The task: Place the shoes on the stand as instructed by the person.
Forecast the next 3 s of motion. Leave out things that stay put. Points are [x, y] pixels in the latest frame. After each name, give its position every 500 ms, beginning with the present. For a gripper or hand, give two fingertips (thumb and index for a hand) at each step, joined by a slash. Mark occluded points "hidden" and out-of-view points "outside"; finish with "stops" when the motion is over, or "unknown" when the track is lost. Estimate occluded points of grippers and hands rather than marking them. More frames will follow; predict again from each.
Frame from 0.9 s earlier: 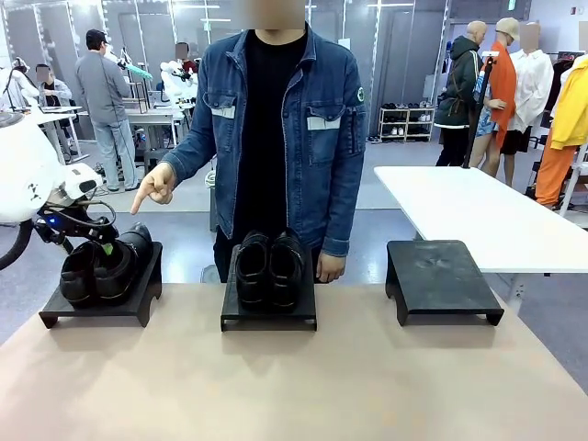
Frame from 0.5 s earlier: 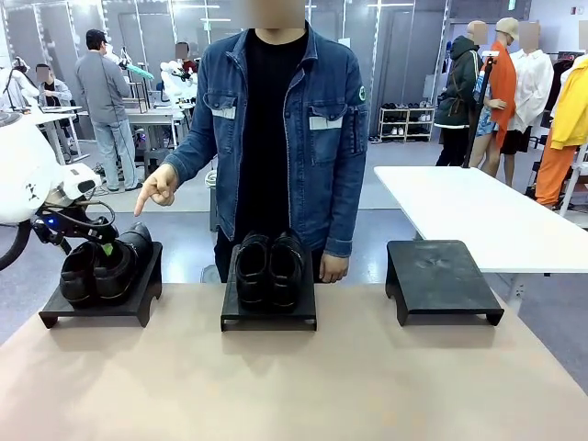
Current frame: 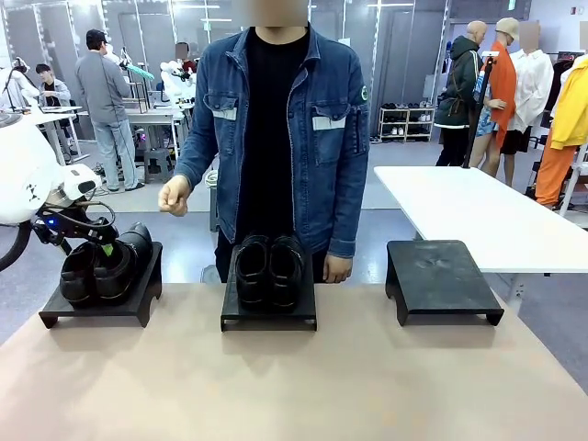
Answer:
human hand on the left: [171, 204]/[164, 209] [220, 245]/[211, 245] [225, 262]/[219, 265] [228, 273]/[224, 279] stops
human hand on the right: [324, 279]/[330, 283] [328, 277]/[334, 281] [333, 273]/[339, 277] [336, 272]/[341, 274] [333, 274]/[339, 277] stops
robot's left gripper: [108, 252]/[70, 251] [108, 252]/[70, 251] [86, 241]/[46, 240] [14, 218]/outside outside outside outside

